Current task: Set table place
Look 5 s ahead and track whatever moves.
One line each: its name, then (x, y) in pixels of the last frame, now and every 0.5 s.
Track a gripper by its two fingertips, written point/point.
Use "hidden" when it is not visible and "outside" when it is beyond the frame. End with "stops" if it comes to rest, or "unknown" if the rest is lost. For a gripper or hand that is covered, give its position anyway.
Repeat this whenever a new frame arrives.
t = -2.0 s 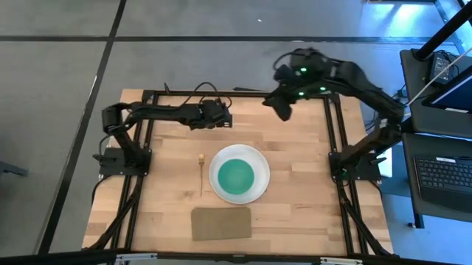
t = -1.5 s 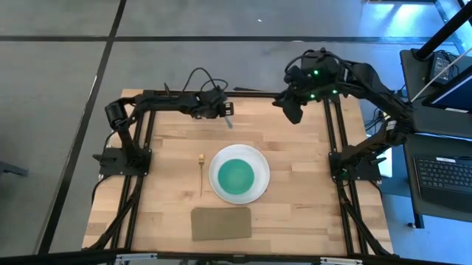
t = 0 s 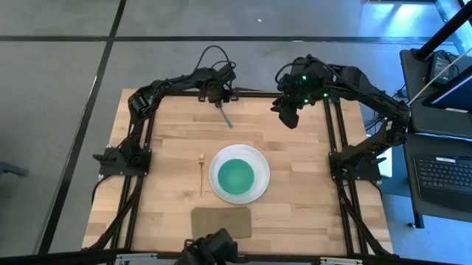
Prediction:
spoon with teal handle: (223, 113) (223, 113) (223, 113) (223, 113) (222, 113) (218, 116) (216, 121) (216, 146) (218, 169) (221, 176) (225, 178)
robot's left gripper: (222, 102)/(226, 102) (219, 111)/(224, 111) (221, 111)/(225, 110) (221, 113)/(226, 112) (222, 113)/(225, 113) (216, 120)/(216, 120) (210, 117)/(210, 117) (220, 146)/(220, 146) (218, 172)/(218, 172) (226, 173)/(226, 173) (225, 178)/(225, 178)
robot's right gripper: (271, 110)/(273, 105) (272, 110)/(274, 105) (273, 111)/(275, 106) (273, 111)/(275, 106) (274, 111)/(275, 106) (276, 113)/(277, 108) (280, 116)/(281, 111) (282, 118)/(283, 113) (282, 117)/(284, 113) (280, 117)/(283, 113) (278, 121)/(280, 116)

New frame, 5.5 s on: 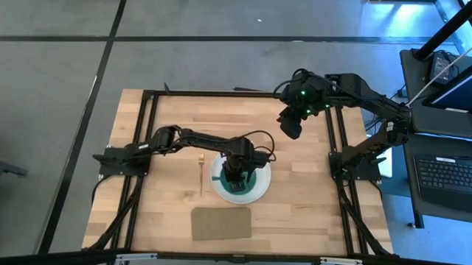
robot's left gripper: (228, 179)/(229, 181) (235, 174)/(237, 180) (234, 158)/(237, 164) (225, 151)/(226, 156) (218, 144)/(219, 148) (177, 114)/(178, 117) (133, 89)/(132, 91) (111, 88)/(110, 89) (121, 109)/(121, 109) (153, 140)/(151, 142) (164, 157)/(161, 160)
robot's right gripper: (278, 121)/(280, 116) (278, 121)/(280, 116) (281, 123)/(283, 118) (311, 127)/(313, 121) (317, 133)/(318, 127) (329, 139)/(329, 134) (315, 156)/(313, 152) (310, 160)/(307, 157) stops

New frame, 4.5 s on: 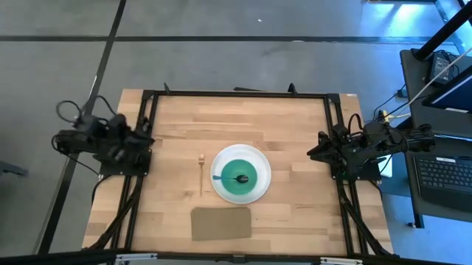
robot's left gripper: (153, 140)/(151, 142) (164, 157)/(161, 160) (176, 164)/(172, 167) (178, 166)/(176, 168) stops
robot's right gripper: (310, 158)/(307, 155) (310, 158)/(307, 154) (310, 158)/(307, 154) (309, 156)/(306, 153) (310, 158)/(307, 154) (300, 166)/(297, 163) (302, 167)/(298, 164) (296, 172)/(294, 170) (296, 173)/(294, 170) (309, 181)/(305, 178) (308, 181)/(304, 177)

